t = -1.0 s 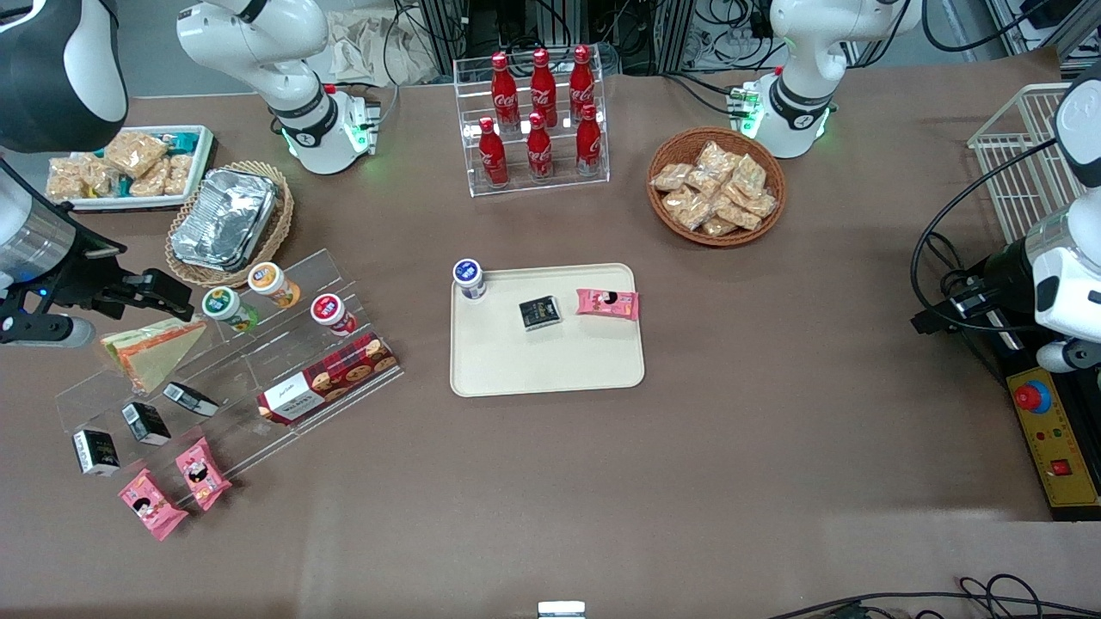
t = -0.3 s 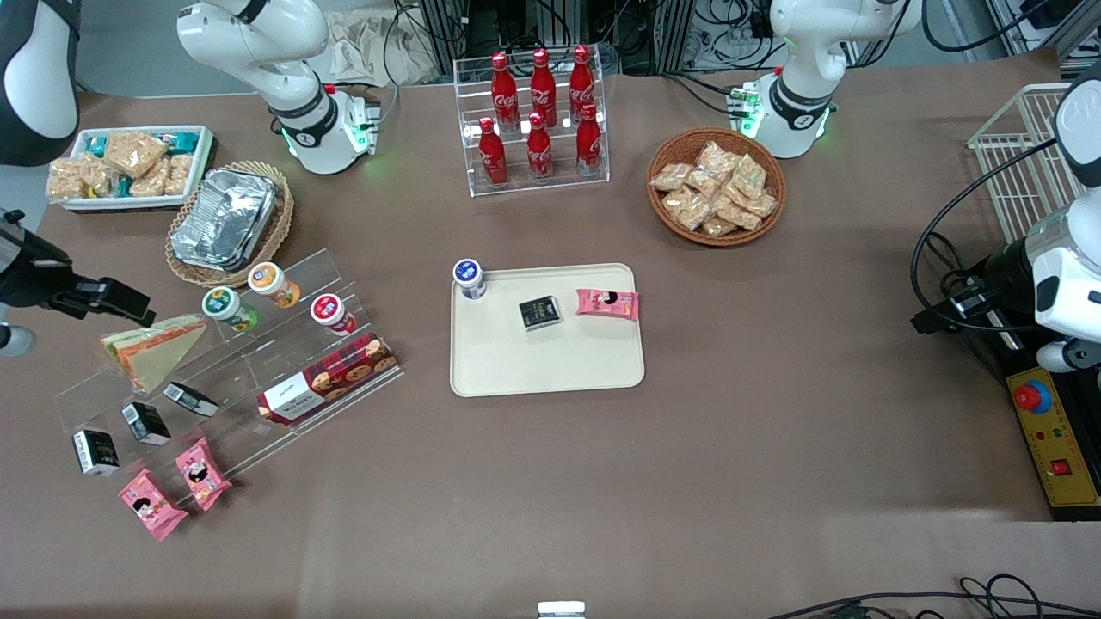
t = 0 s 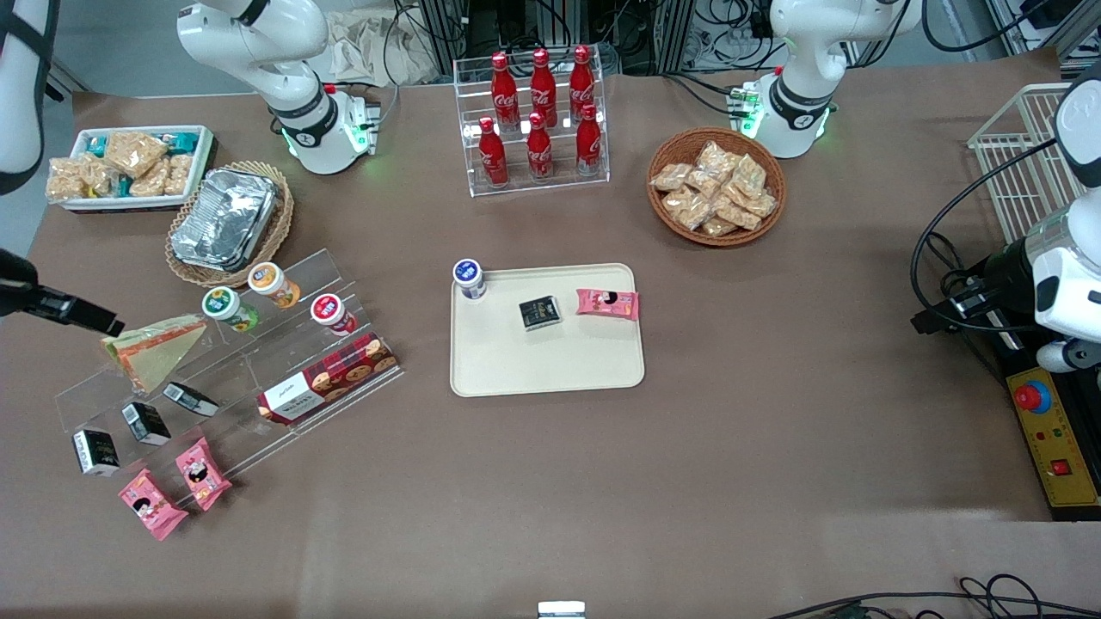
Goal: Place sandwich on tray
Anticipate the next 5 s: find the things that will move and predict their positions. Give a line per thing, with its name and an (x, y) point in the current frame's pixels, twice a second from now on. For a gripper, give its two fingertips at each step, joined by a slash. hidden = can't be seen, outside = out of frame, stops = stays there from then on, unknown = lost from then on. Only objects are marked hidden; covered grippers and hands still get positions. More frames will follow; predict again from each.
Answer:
wrapped triangular sandwich: (153, 349) (153, 349) (153, 349) (153, 349) (153, 349) (153, 349) (140, 345) (120, 338) (179, 334) (311, 331) (435, 327)
gripper: (65, 314)/(121, 329) (58, 327)/(99, 359) (71, 340)/(104, 374) (94, 347)/(126, 380) (105, 347)/(134, 380) (110, 347)/(139, 379) (126, 359)/(138, 370) (107, 359)/(114, 364) (98, 337)/(105, 343) (283, 334)/(288, 342) (408, 334)/(412, 343)

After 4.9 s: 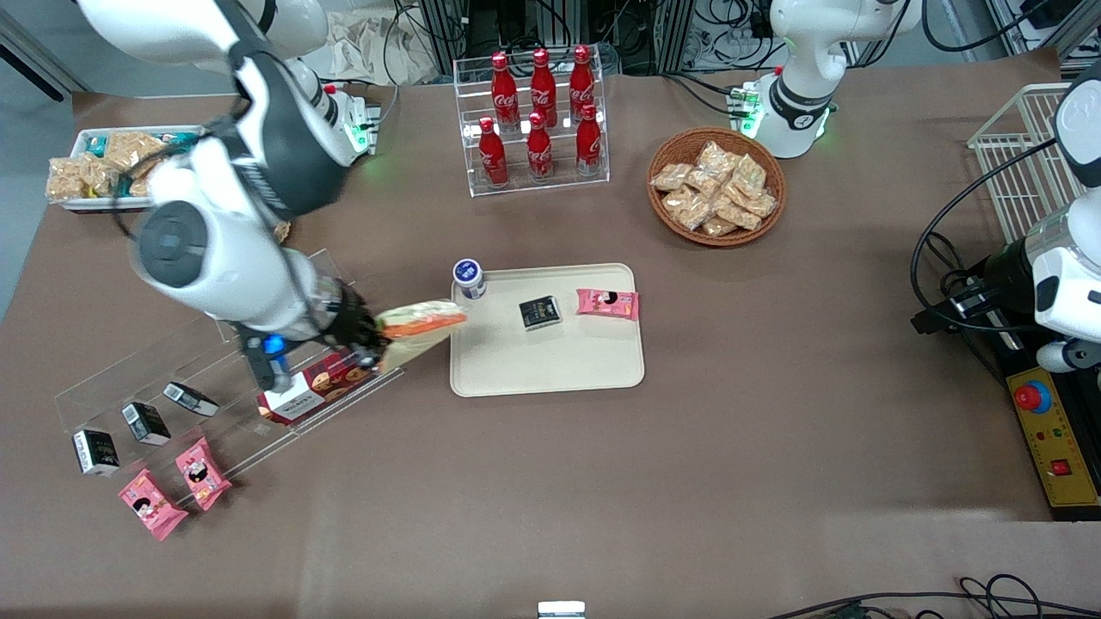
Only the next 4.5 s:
wrapped triangular sandwich: (415, 328) (508, 323) (548, 332) (552, 345) (542, 360) stops
gripper: (385, 335)/(389, 344) (478, 329)/(481, 338) (527, 329)/(530, 337) (535, 342)/(538, 350) (520, 358)/(522, 366) (513, 360)/(517, 380) (500, 352)/(509, 398) (458, 333)/(481, 377) (383, 313)/(423, 345) (256, 313)/(312, 324)

